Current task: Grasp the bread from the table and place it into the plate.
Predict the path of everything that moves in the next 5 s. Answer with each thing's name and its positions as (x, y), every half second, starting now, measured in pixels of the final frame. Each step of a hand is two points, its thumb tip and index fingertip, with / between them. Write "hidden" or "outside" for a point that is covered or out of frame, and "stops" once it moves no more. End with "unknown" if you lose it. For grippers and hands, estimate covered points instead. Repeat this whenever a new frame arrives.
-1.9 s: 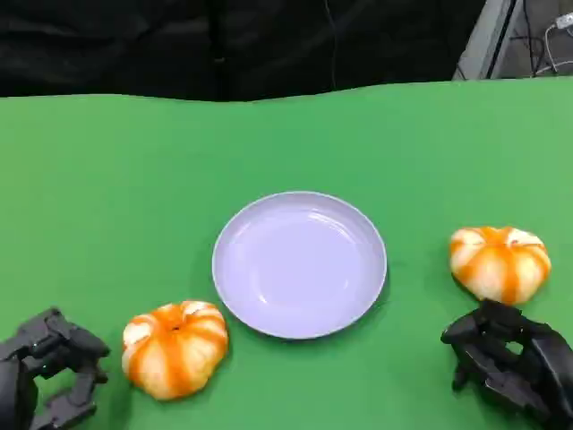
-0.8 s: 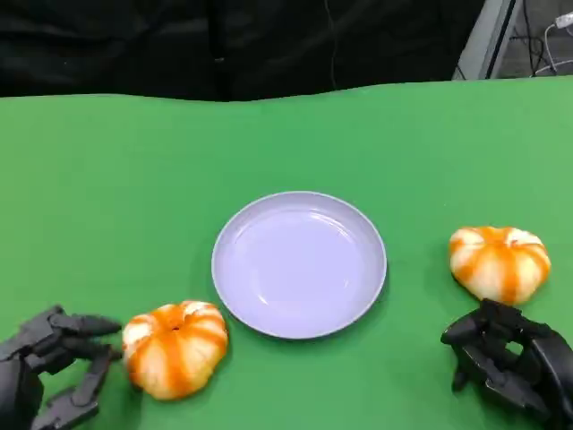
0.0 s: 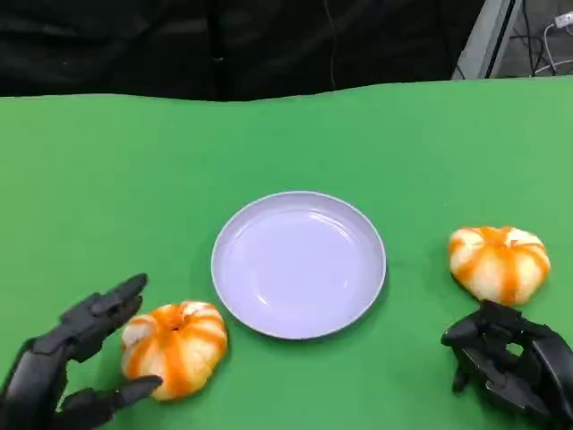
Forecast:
orange-striped bread bun: (175, 349) (175, 349) (175, 349) (175, 349) (173, 349) (169, 346) (170, 303) (187, 255) (198, 243) (204, 245) (238, 254)
left robot hand: (158, 381)/(143, 279) (184, 394)/(186, 297) (184, 389)/(197, 305) (182, 384)/(204, 310) (185, 378)/(200, 318) (182, 375)/(191, 323) (192, 345)/(193, 291) (210, 303)/(212, 255) (220, 293)/(222, 248) (226, 294)/(228, 250) (255, 302)/(259, 260)
right robot hand: (466, 349)/(444, 340) (464, 349)/(442, 340) (462, 350)/(440, 340) (460, 350)/(439, 340) (460, 350)/(439, 340) (460, 350)/(439, 340) (460, 350)/(439, 340) (459, 351)/(437, 342) (458, 351)/(437, 342) (458, 351)/(436, 342) (454, 352)/(432, 343)

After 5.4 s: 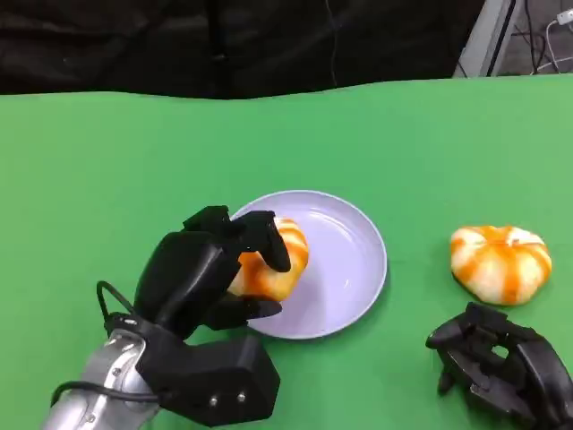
orange-striped bread bun: (264, 261) (265, 261) (267, 260) (270, 251) (273, 255) (276, 260) (279, 265) (283, 273) (289, 280) (297, 284) (295, 284)
left robot hand: (278, 307)/(284, 268) (279, 308)/(285, 269) (281, 306)/(287, 268) (284, 297)/(291, 258) (286, 299)/(294, 261) (288, 301)/(296, 263) (290, 304)/(299, 267) (294, 309)/(305, 275) (298, 315)/(315, 278) (306, 315)/(333, 258) (316, 302)/(334, 232)

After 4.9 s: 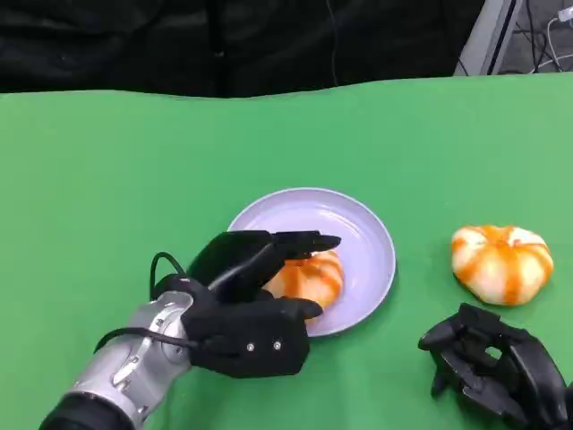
left robot hand: (319, 310)/(338, 241) (307, 272)/(319, 196) (282, 238)/(288, 156) (189, 242)/(194, 152) (59, 311)/(60, 226) (12, 320)/(4, 263) (36, 327)/(27, 269) (61, 333)/(49, 276) (65, 338)/(64, 296) (65, 344)/(78, 321) (65, 347)/(86, 335)
right robot hand: (443, 353)/(422, 344) (443, 353)/(421, 345) (442, 354)/(420, 345) (441, 354)/(420, 345) (445, 355)/(423, 346) (445, 356)/(424, 347) (450, 355)/(428, 346) (455, 355)/(433, 345) (459, 353)/(438, 343) (463, 351)/(442, 342) (466, 350)/(444, 340)

